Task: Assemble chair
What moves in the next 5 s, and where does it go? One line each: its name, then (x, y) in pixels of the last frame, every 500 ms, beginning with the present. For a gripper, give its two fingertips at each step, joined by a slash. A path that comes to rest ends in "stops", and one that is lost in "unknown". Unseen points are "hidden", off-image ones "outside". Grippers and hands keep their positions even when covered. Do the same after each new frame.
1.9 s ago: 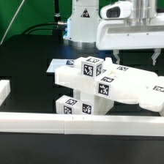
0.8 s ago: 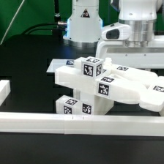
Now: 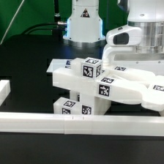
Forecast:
white cube nut with tags: hidden hidden hidden hidden hidden hidden hidden (131, 66) (124, 61) (121, 51) (119, 48)
gripper: (145, 95)/(145, 95) (133, 86)/(148, 86) (118, 71)/(143, 71) (116, 71)/(141, 71) (120, 75)/(144, 76) (121, 79)/(141, 80) (127, 80)/(137, 80) (125, 70)/(135, 70) (115, 58)/(126, 57) (113, 54)/(125, 54) (114, 48)/(126, 47)

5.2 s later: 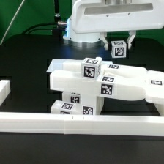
white cube nut with tags: (119, 49) (108, 43) (107, 44) (101, 46) (98, 50) (98, 51) (97, 52) (97, 52) (99, 52) (102, 51) (100, 46)
gripper: (112, 50)/(124, 49) (100, 44)/(113, 43) (98, 45)/(111, 44) (92, 47)/(106, 46) (89, 51)/(103, 50) (89, 52)/(102, 51) (89, 53)/(102, 51) (87, 53)/(100, 52) (90, 53)/(103, 52) (93, 53)/(106, 51) (91, 47)/(104, 46)

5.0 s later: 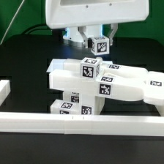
white chair assembly: (104, 87) (104, 87) (104, 87) (104, 86) (103, 86) (102, 86) (102, 86) (102, 86) (101, 86) (100, 86) (100, 85)
white cube nut with tags: (100, 46) (100, 44) (101, 46) (100, 50) (99, 53) (97, 54) (97, 54) (96, 54) (95, 53) stops
gripper: (91, 47)/(104, 46) (91, 45)/(104, 43) (92, 47)/(104, 46) (91, 50)/(104, 49) (91, 54)/(104, 53) (88, 55)/(101, 54) (88, 55)/(101, 54) (88, 54)/(102, 54) (90, 54)/(103, 54) (92, 53)/(103, 55) (95, 53)/(104, 55)

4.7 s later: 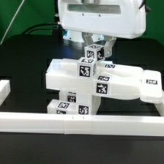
gripper: (94, 53)/(104, 55) (95, 53)/(104, 55) (85, 53)/(111, 56) (81, 55)/(111, 55) (80, 56)/(111, 54) (82, 57)/(105, 53) (87, 56)/(99, 54) (88, 56)/(101, 55) (89, 55)/(102, 55) (91, 55)/(103, 56) (94, 55)/(102, 57)

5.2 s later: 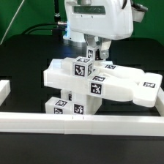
white cube nut with tags: (95, 54) (96, 54) (96, 54) (96, 54) (96, 54) (96, 54) (96, 54) (97, 54) (97, 54) (100, 55) (102, 55)
gripper: (95, 55)/(102, 57) (91, 54)/(106, 58) (85, 56)/(111, 58) (80, 56)/(112, 55) (80, 57)/(110, 54) (88, 56)/(102, 55) (89, 56)/(103, 56) (91, 56)/(103, 56) (93, 55)/(103, 57) (96, 55)/(103, 57) (100, 55)/(103, 58)

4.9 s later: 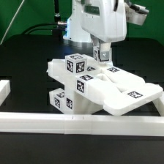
white chair assembly: (98, 85) (98, 85) (98, 85) (98, 85) (98, 85) (97, 85) (96, 85) (96, 84) (96, 83) stops
gripper: (99, 55)/(103, 58) (96, 54)/(107, 59) (91, 54)/(115, 57) (88, 56)/(119, 57) (85, 59)/(116, 57) (94, 59)/(107, 58) (94, 58)/(107, 58) (96, 58)/(107, 59) (98, 57)/(107, 59) (96, 55)/(118, 60) (92, 56)/(121, 58)

